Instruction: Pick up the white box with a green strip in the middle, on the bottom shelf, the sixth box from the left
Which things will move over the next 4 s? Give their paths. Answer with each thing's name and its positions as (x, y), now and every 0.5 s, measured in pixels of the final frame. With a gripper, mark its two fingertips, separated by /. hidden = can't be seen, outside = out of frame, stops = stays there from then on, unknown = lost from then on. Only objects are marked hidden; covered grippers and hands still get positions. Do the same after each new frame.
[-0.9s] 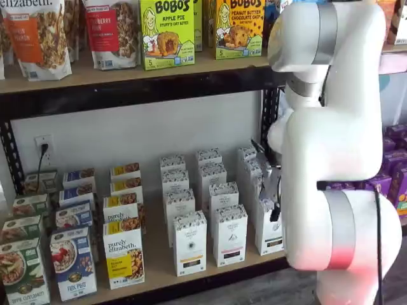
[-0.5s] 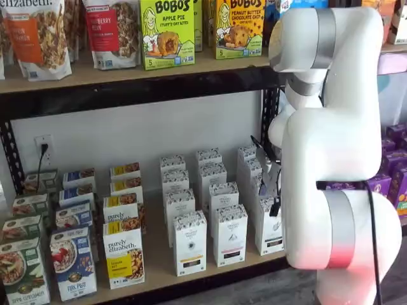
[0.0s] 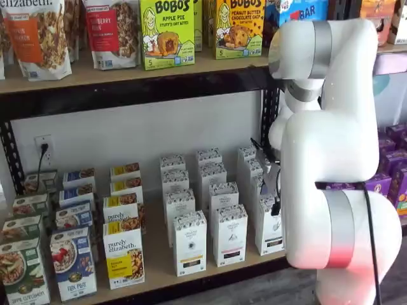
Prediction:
white box with green strip: (272, 226) (272, 226) (272, 226) (272, 226) (272, 226) (272, 226) (273, 227) (274, 231) (275, 240)
robot gripper: (274, 215)/(303, 212) (275, 216)/(302, 212) (275, 217)/(302, 213) (276, 220)/(300, 216) (276, 223)/(297, 219) (275, 224)/(293, 220) (275, 223)/(291, 220) (275, 226)/(292, 223) (277, 234)/(294, 231)

